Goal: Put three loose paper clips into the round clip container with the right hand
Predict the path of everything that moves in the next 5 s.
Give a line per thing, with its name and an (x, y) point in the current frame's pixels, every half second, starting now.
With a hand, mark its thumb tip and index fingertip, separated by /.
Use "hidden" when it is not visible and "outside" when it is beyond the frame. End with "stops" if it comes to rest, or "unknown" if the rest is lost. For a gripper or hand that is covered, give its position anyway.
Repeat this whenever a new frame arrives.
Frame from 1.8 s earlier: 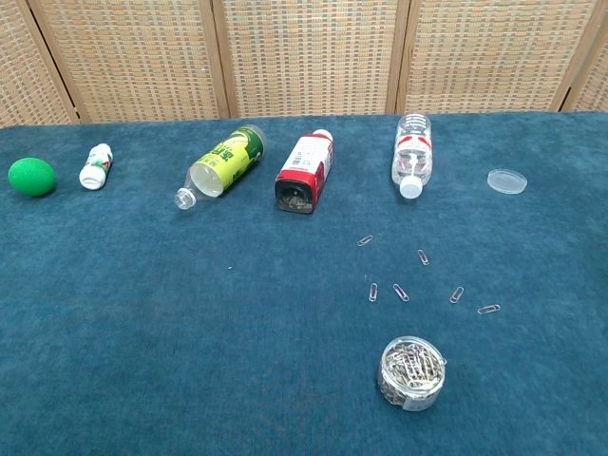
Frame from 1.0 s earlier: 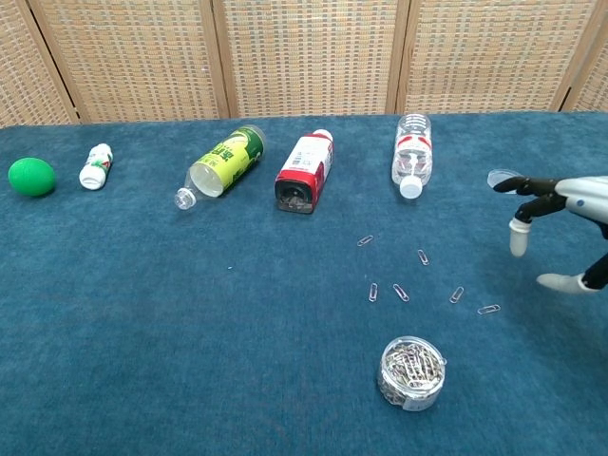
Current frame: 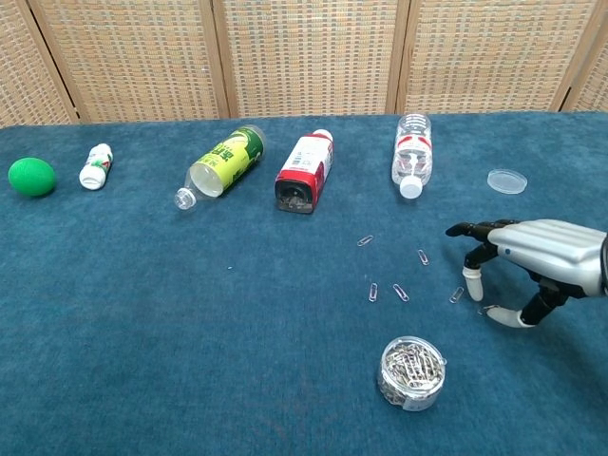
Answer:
silver paper clip: (488, 309) (488, 309) (486, 308) (485, 303) (477, 296) (440, 311) (397, 349) (407, 363) stops
right robot hand: (487, 311)/(478, 299) (487, 314)/(479, 305) (484, 313)/(479, 307) (482, 307)/(478, 304) (474, 301)/(470, 299) (438, 316)/(433, 314) (397, 354)/(391, 349) (412, 378)/(400, 362) (420, 341)/(408, 314) (437, 282)/(432, 264) (454, 286)/(450, 280)

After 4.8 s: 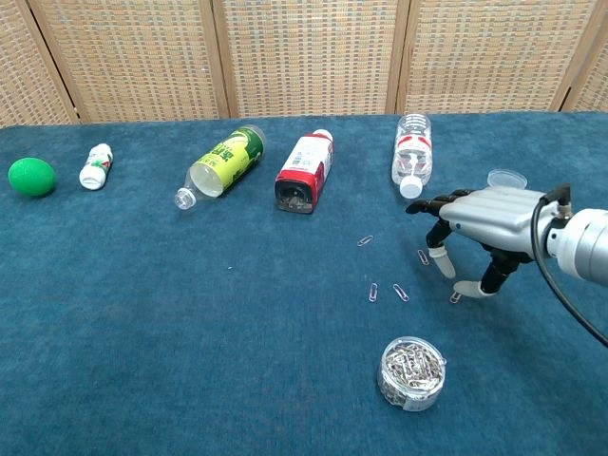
silver paper clip: (457, 294) (457, 294) (457, 295) (459, 296) (461, 297) (461, 297) (461, 297) (460, 297) (460, 298) (455, 292) (435, 304)
right robot hand: (455, 286)/(451, 277) (453, 287)/(447, 284) (458, 285)/(453, 287) (465, 281)/(462, 287) (469, 284)/(464, 282) (467, 300)/(457, 283) (463, 301)/(454, 284) (463, 305)/(455, 291) (460, 302)/(460, 297) (454, 296)/(454, 291) (437, 307)/(435, 302)

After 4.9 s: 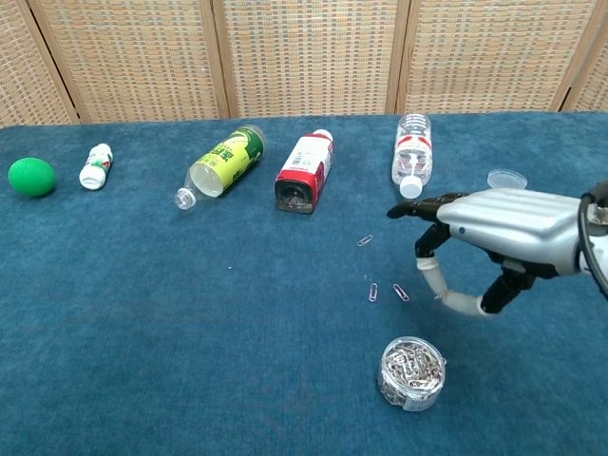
silver paper clip: (442, 295) (409, 339) (410, 352) (411, 360) stops
right robot hand: (444, 298)/(442, 294) (409, 342)/(406, 337) (415, 359)/(408, 346) (416, 351)/(407, 334) (419, 296)/(413, 284) (429, 253)/(428, 249) (427, 223)/(406, 241) (436, 224)/(412, 246) (464, 234)/(439, 256) (458, 218)/(430, 244) (447, 219)/(422, 246)

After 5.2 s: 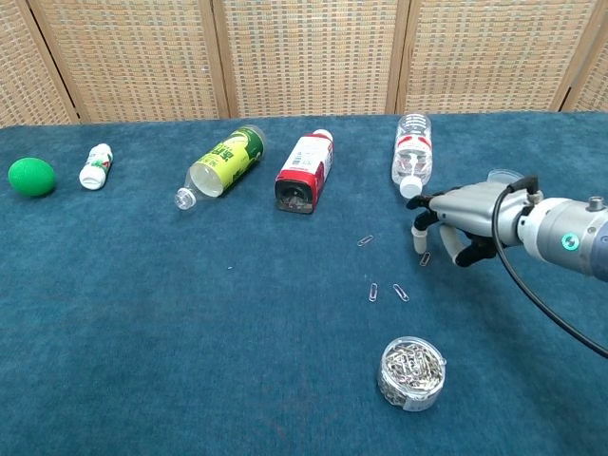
silver paper clip: (425, 258) (435, 270) (435, 270) (435, 270) (435, 270) (435, 270) (435, 269) (434, 269) (429, 260) (423, 267) (416, 318)
right robot hand: (444, 226)/(421, 253) (453, 234)/(438, 264) (445, 260)/(426, 239) (435, 265)/(426, 251) (432, 269)/(424, 255) (432, 272)/(427, 261) (433, 271)/(429, 264) (433, 269)/(430, 266) (428, 260)/(426, 257) (422, 268)/(419, 266) (417, 318)/(412, 317)

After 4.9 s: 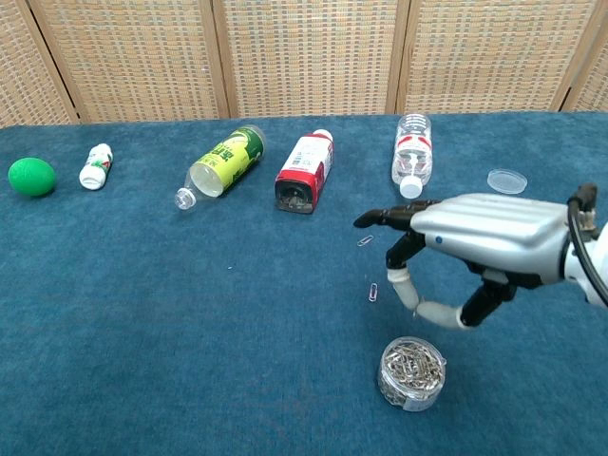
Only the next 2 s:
silver paper clip: (418, 307) (409, 361) (402, 367) stops
right robot hand: (418, 308)/(413, 306) (411, 361)/(407, 359) (402, 370)/(397, 364) (446, 327)/(412, 286) (506, 259)/(441, 185)

